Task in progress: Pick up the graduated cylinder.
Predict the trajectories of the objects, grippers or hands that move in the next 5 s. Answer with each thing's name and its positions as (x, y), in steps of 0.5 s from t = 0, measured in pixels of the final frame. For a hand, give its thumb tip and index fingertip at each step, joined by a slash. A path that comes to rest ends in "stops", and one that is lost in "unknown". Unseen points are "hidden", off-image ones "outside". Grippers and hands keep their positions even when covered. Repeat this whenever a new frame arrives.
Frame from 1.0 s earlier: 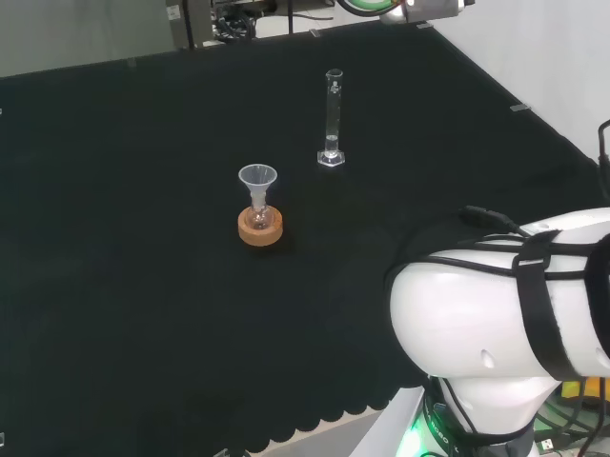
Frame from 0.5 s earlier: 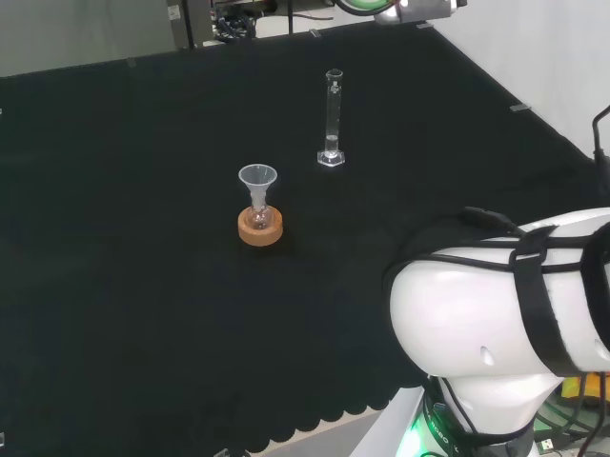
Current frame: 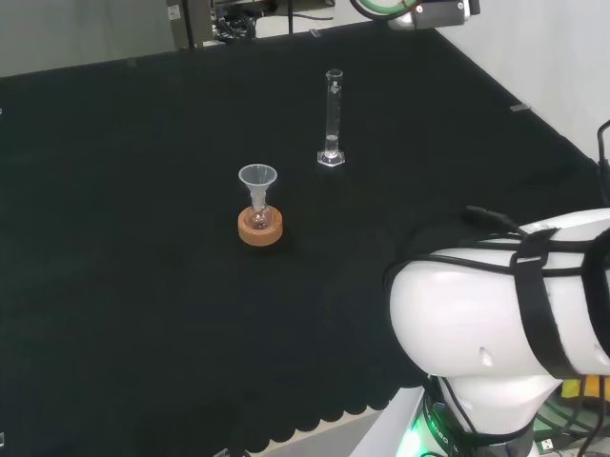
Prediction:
robot hand: outside (335, 3)/(358, 2) (337, 23)/(353, 8) (340, 40)/(351, 14) (350, 43)/(362, 17) (356, 59)/(366, 32) (351, 89)/(356, 61) (342, 113)/(336, 80) (335, 118)/(334, 86) (335, 120)/(332, 89) (330, 120)/(327, 92)

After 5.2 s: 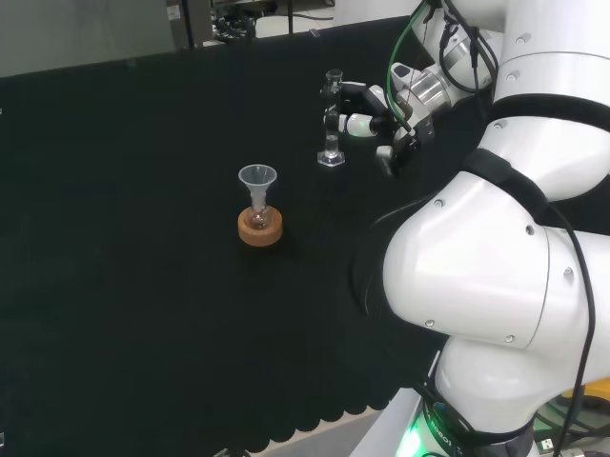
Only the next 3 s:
clear glass graduated cylinder: (333, 120) (333, 120) (333, 120) (335, 119) (335, 114) (345, 105) (355, 104)
robot hand: (329, 120)/(325, 92) (328, 121)/(325, 94) (326, 121)/(323, 95) (328, 121)/(325, 101) (327, 115)/(326, 99) (334, 106)/(333, 92) (342, 107)/(340, 92)

